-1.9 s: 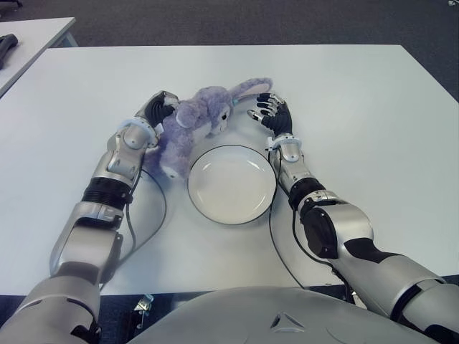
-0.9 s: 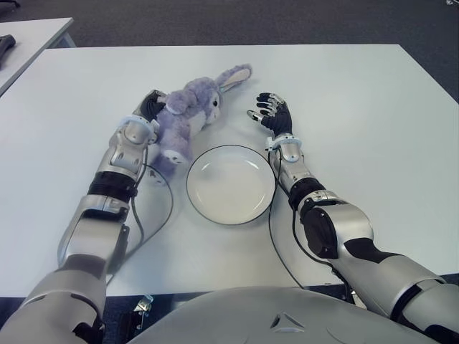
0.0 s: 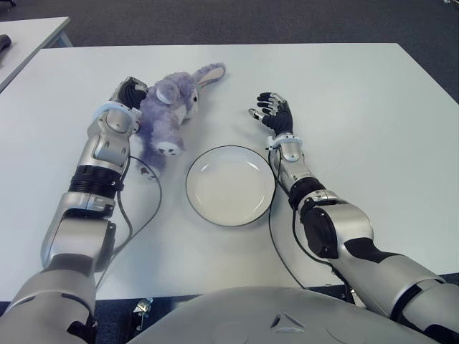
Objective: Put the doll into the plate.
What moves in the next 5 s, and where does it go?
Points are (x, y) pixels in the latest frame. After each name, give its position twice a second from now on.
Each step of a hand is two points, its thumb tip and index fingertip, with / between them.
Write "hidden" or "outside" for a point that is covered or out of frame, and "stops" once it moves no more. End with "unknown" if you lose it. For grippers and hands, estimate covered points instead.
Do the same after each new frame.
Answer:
purple plush rabbit: (168, 112) (164, 110) (161, 107) (161, 101) (164, 91) (168, 81) (172, 72) (181, 72) (189, 75) (194, 88) (199, 102)
left robot hand: (146, 92)/(148, 88) (143, 86)/(144, 82) (140, 79)/(141, 75) (143, 67)/(144, 61) (150, 52)/(152, 45) (155, 37)/(157, 30) (160, 23)/(163, 14) (170, 19)/(174, 10) (179, 18)/(184, 9) (186, 32)/(192, 22) (194, 45)/(199, 35)

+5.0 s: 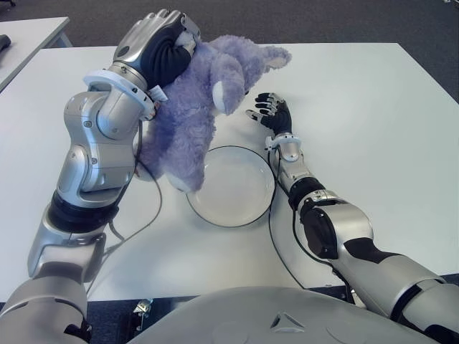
purple plush rabbit: (199, 102) (203, 110) (214, 122) (225, 127) (235, 132) (238, 135) (240, 138) (239, 138) (237, 138) (235, 140) (234, 142)
left robot hand: (194, 45)/(199, 35) (196, 54)/(202, 44) (204, 71)/(209, 62) (214, 80)/(218, 71) (224, 89)/(229, 80) (223, 101)/(228, 93) (222, 112)/(227, 105) (216, 116)/(220, 109) (211, 120)/(216, 113) (208, 124)/(214, 116) (207, 129)/(213, 120)

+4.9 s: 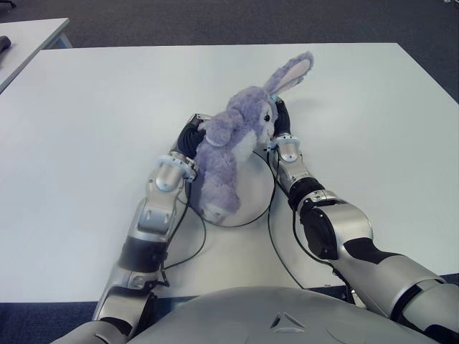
purple plush rabbit: (234, 141) (235, 145) (235, 150) (234, 155) (233, 161) (235, 164) (237, 161) (243, 164) (249, 169) stops
white plate with dark rim: (231, 186) (231, 188) (230, 190) (229, 197) (233, 207) (237, 211) stops
left robot hand: (207, 128)/(212, 119) (209, 132)/(214, 123) (210, 137)/(216, 128) (208, 142)/(214, 133) (205, 149)/(210, 140) (207, 152)/(212, 143) (207, 149)/(212, 140) (211, 151)/(214, 133) (217, 154)/(218, 130) (220, 154)/(220, 130) (221, 153)/(219, 129)

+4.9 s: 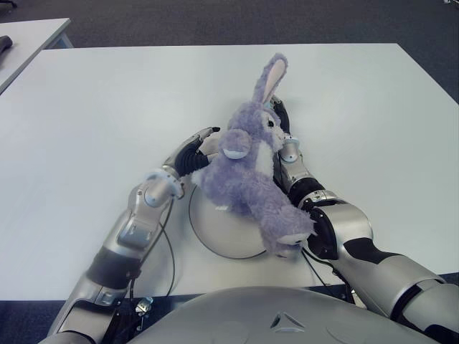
left robot hand: (222, 153)/(219, 129) (219, 151)/(216, 127) (205, 145)/(197, 121) (186, 138)/(173, 112) (179, 127)/(162, 97) (182, 120)/(163, 92) (191, 115)/(172, 89) (192, 110)/(171, 89) (184, 102)/(163, 86) (169, 95)/(147, 81) (156, 89)/(130, 75)

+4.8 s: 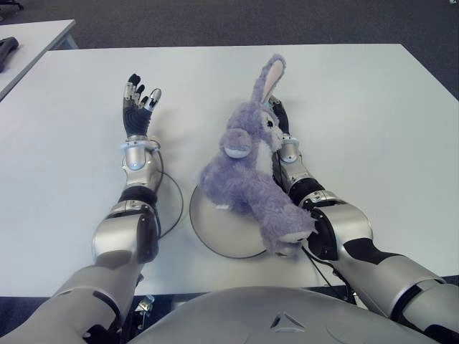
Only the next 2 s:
left robot hand: (159, 90)/(135, 75) (151, 88)/(123, 75) (155, 91)/(128, 80) (166, 99)/(137, 85) (172, 104)/(141, 87)

